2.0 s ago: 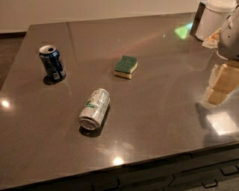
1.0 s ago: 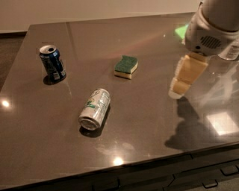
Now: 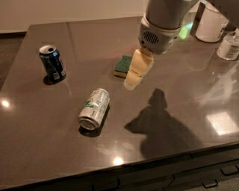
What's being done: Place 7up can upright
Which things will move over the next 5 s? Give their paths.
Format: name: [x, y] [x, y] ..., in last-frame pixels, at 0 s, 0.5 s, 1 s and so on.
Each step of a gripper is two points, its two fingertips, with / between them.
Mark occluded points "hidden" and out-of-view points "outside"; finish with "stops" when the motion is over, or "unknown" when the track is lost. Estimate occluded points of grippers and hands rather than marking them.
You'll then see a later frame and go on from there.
robot gripper with tan fingers: [128, 88]/[164, 51] [116, 88]/[159, 56] [111, 88]/[157, 57] [101, 88]/[148, 59] [81, 88]/[135, 63] [78, 90]/[135, 73] [75, 92]/[136, 82] [75, 94]/[134, 88] [74, 96]/[133, 93] [76, 99]/[127, 97] [84, 102]/[113, 101]

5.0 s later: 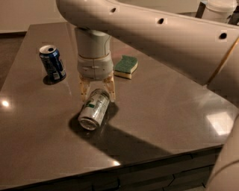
white and green 7up can: [94, 109] [93, 108] [91, 104] [92, 94] [93, 84] [91, 79] [88, 75] [83, 74] [80, 75] [79, 78] [78, 81]
robot gripper with tan fingers: [84, 102]/[113, 101] [83, 100]/[110, 98] [80, 96]/[107, 93] [79, 86]/[104, 82] [78, 77]/[101, 70] [75, 73]/[94, 66] [72, 69]/[87, 62] [69, 69]/[80, 59] [68, 71]/[76, 58] [68, 75]/[76, 61] [67, 79]/[75, 62]

